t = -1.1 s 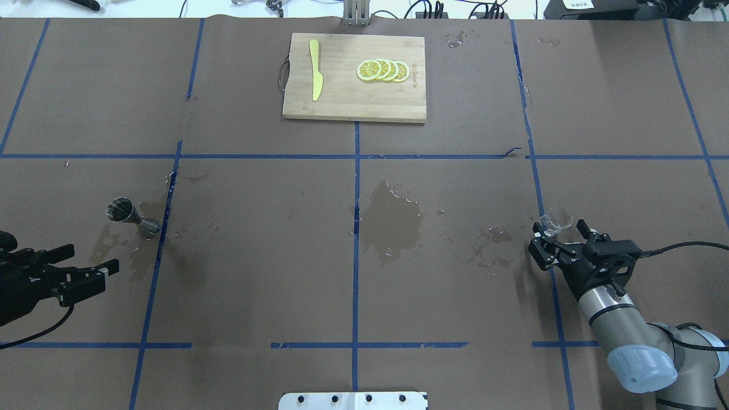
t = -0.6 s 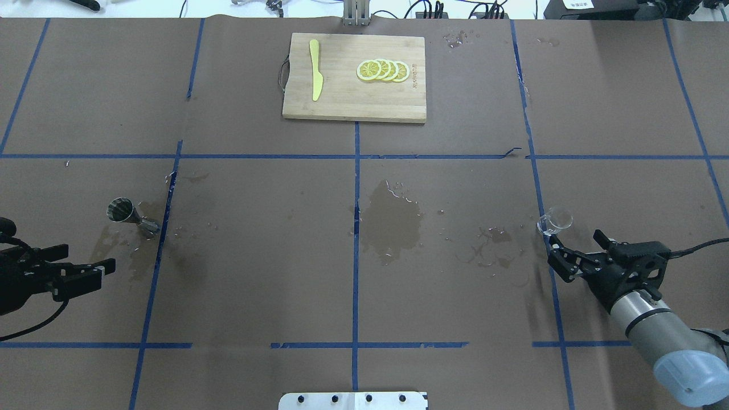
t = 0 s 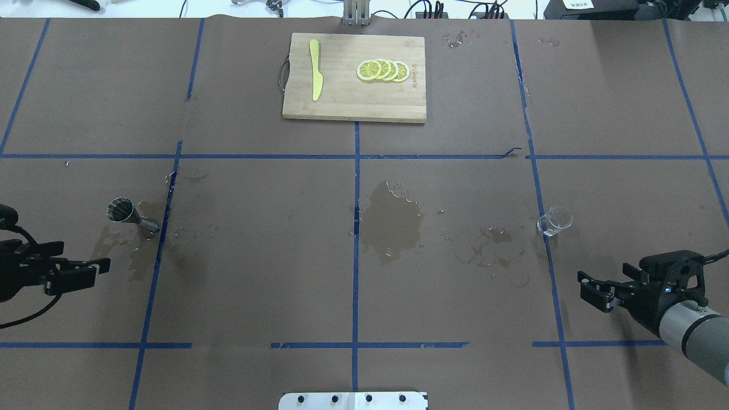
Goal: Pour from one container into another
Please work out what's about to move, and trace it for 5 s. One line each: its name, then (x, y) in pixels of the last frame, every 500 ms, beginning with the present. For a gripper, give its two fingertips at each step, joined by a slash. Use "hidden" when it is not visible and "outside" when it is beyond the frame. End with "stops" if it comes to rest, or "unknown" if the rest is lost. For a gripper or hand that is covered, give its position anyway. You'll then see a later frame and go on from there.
robot's left gripper: (66, 247)/(109, 263) (40, 219)/(84, 241) (21, 165)/(68, 191) (8, 102)/(58, 131) outside outside outside outside outside stops
robot's right gripper: (579, 274)/(621, 266) (587, 292)/(634, 285) (627, 275)/(678, 266) (692, 232)/outside outside outside outside outside outside outside outside

